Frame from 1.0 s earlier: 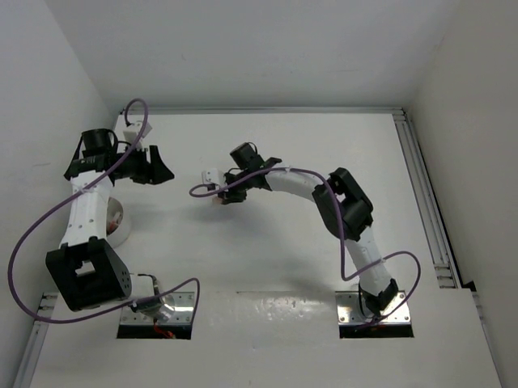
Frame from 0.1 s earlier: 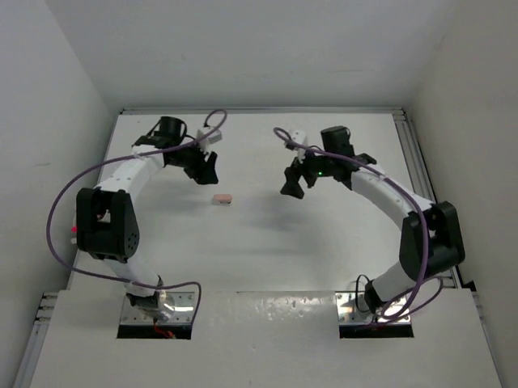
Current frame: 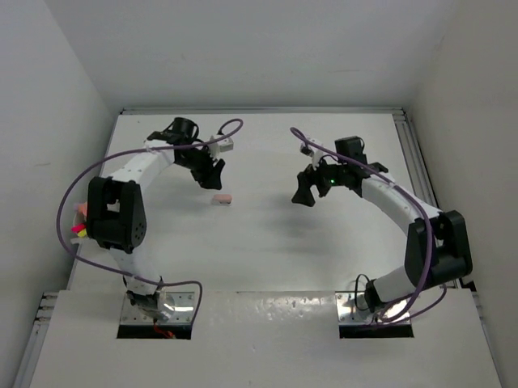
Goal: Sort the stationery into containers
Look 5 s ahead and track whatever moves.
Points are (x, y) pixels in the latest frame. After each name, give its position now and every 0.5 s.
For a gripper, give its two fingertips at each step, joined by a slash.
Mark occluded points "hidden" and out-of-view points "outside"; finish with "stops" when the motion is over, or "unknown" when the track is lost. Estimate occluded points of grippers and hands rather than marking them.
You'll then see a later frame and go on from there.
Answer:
small pink stapler: (222, 200) (222, 200) (222, 200) hidden (173, 182) (129, 187) (111, 200) (109, 204) (109, 203) (107, 196) (110, 198)
left gripper: (221, 188)/(204, 188) (226, 195)/(209, 193) (229, 201)/(214, 198) (229, 201)/(217, 198) (180, 179)/(170, 179) (136, 182)/(124, 184) (117, 194)/(105, 196) (115, 199)/(103, 200) (115, 197)/(104, 198) (113, 189)/(102, 191) (115, 190)/(104, 193)

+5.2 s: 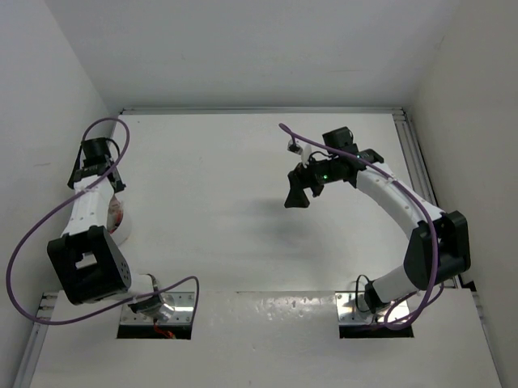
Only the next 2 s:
left gripper: (118, 194)/(107, 197) (118, 197)/(106, 200) (128, 192)/(101, 199) (148, 176)/(117, 180) (171, 165)/(142, 161)
right gripper: (308, 207)/(284, 207) (308, 208)/(285, 208) (308, 209)/(285, 209) (315, 203)/(293, 201) (325, 196)/(303, 192)

